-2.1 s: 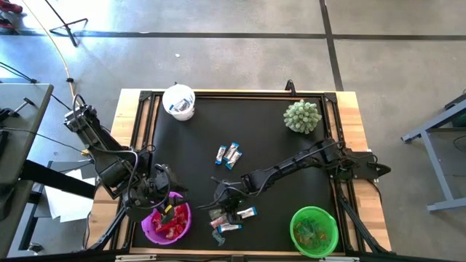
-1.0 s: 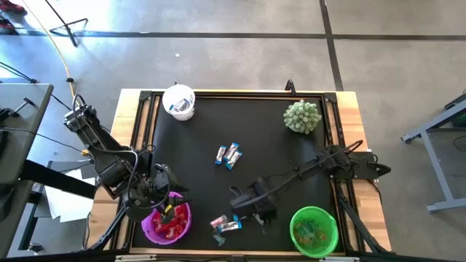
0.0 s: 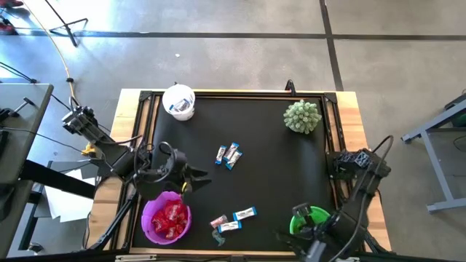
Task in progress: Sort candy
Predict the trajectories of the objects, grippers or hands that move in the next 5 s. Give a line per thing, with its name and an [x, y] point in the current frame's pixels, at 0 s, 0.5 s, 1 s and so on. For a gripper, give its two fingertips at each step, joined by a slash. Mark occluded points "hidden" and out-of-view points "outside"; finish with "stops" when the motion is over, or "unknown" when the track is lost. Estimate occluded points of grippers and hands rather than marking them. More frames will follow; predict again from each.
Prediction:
left gripper: [208, 172]/[212, 180] [214, 169]/[216, 177] [215, 167]/[217, 174] [215, 166]/[217, 173] [213, 173]/[215, 181] [208, 187]/[209, 193] [202, 199]/[201, 205] [191, 203]/[188, 213] [186, 207]/[182, 218] stops
right gripper: [304, 242]/[307, 245] [304, 232]/[307, 236] [307, 223]/[312, 228] [305, 220]/[317, 229] [297, 218]/[308, 228] [278, 211]/[285, 223] [257, 207]/[262, 221] [232, 211]/[238, 225] [224, 214]/[229, 227] stops

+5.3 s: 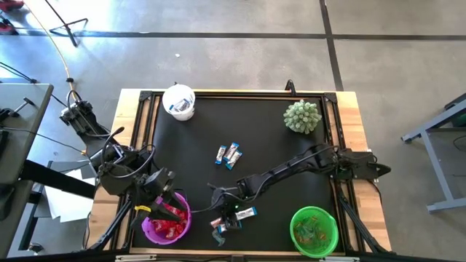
pink wrapped candy: [218, 221] [219, 222] [222, 221] [236, 215] [253, 207] hidden hidden hidden hidden [288, 227] [308, 231]
left gripper: [185, 210]/[180, 220] [185, 210]/[180, 220] [185, 209]/[180, 219] [186, 203]/[183, 213] [190, 196]/[187, 205] [194, 184]/[192, 193] [195, 173]/[195, 182] [195, 167]/[195, 175] [195, 164]/[196, 173] [195, 164]/[196, 172] [194, 160]/[195, 167]
right gripper: [221, 215]/[225, 227] [221, 218]/[224, 226] [224, 219]/[226, 224] [238, 212]/[240, 217] [255, 204]/[257, 209] [279, 209]/[281, 214] [297, 216]/[299, 221] [301, 220]/[304, 225] [298, 221]/[300, 226] [292, 223]/[294, 228] [309, 226]/[313, 231]

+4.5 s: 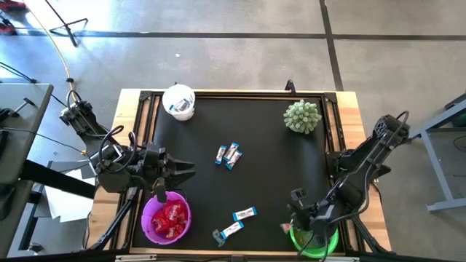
pink wrapped candy: [288, 227] [308, 231] [306, 234] [306, 234] [306, 234] [306, 234] [306, 234] [306, 234] hidden hidden hidden
left gripper: [195, 164]/[196, 172] [194, 160]/[195, 167] [197, 154]/[199, 162] [200, 170]/[202, 178] [199, 190]/[198, 198] [193, 206]/[189, 211] [189, 214]/[183, 217] [202, 222]/[194, 226] [214, 229]/[205, 234] [220, 231]/[210, 238] [222, 232]/[213, 239]
right gripper: [292, 223]/[294, 228] [309, 226]/[313, 231] [307, 223]/[319, 232] [300, 221]/[312, 230] [277, 214]/[284, 223] [262, 211]/[266, 220] [265, 219]/[270, 227] [278, 227]/[284, 235] [288, 228]/[296, 236] stops

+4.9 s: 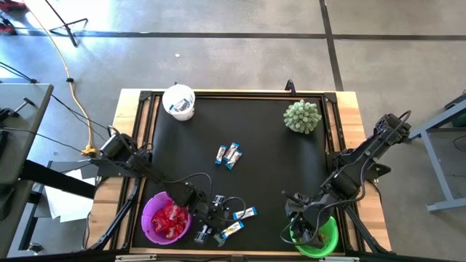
teal clear-wrapped candy: [218, 237] [218, 237] [219, 237] hidden hidden hidden hidden [259, 163] [261, 162] [269, 169] [286, 190]
left gripper: [222, 231]/[213, 239] [222, 232]/[214, 239] [221, 234]/[216, 238] [221, 231]/[218, 234] [232, 221]/[229, 224] [241, 200]/[239, 203] [249, 179]/[249, 182] [256, 162]/[257, 165] [257, 163]/[258, 166] [254, 164]/[257, 169] [246, 166]/[252, 173]
right gripper: [291, 229]/[298, 237] [291, 229]/[298, 237] [291, 229]/[298, 237] [291, 229]/[298, 237] [290, 226]/[297, 235] [281, 205]/[286, 214] [272, 183]/[275, 193] [265, 165]/[266, 176] [264, 163]/[264, 169] [269, 169]/[270, 173] [285, 189]/[287, 193]

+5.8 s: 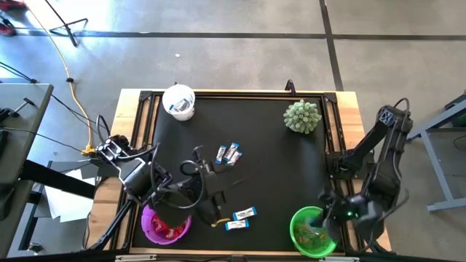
blue and white candy bar with brown lettering: [234, 160] [234, 160] [234, 160] [234, 160] [234, 160] [234, 160] [234, 160] [234, 160] [234, 159] [234, 157] [231, 137]
left gripper: [233, 168]/[244, 179] [231, 181]/[234, 192] [229, 193]/[224, 205] [225, 188]/[217, 199] [206, 159]/[198, 169] [190, 129]/[184, 139] [186, 113]/[181, 122] [186, 109]/[182, 117] [186, 108]/[182, 116] [185, 108]/[181, 116] [176, 102]/[172, 110]
right gripper: [311, 221]/[315, 226] [307, 221]/[314, 228] [302, 222]/[312, 230] [294, 208]/[303, 219] [268, 165]/[273, 177] [244, 146]/[246, 158] [233, 149]/[234, 161] [233, 153]/[231, 164] [233, 154]/[231, 162] [233, 154]/[232, 159] [231, 135]/[230, 140]

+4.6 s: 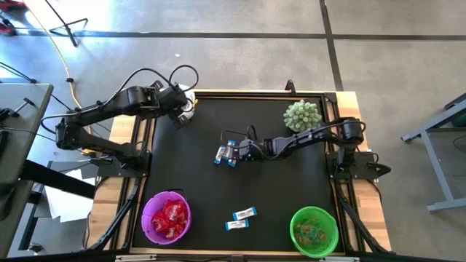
blue and white candy bar with brown lettering: [234, 156] [230, 132] [219, 112] [201, 98] [184, 97] [182, 100] [182, 104] [182, 105] [182, 105] hidden [182, 105]
left gripper: [185, 108]/[181, 116] [174, 100]/[170, 108] [174, 97]/[170, 105] [174, 94]/[170, 102] [173, 93]/[169, 101] [171, 92]/[167, 100] [171, 92]/[167, 100] [174, 100]/[170, 108] [181, 110]/[177, 118] [203, 129]/[198, 137] [218, 148]/[213, 156]
right gripper: [233, 154]/[232, 159] [230, 130]/[229, 135] [220, 112]/[219, 117] [201, 98]/[201, 103] [184, 96]/[184, 101] [182, 92]/[185, 105] [183, 92]/[188, 106] [199, 90]/[203, 103] [219, 90]/[223, 103] [235, 103]/[243, 113] [237, 110]/[246, 120]

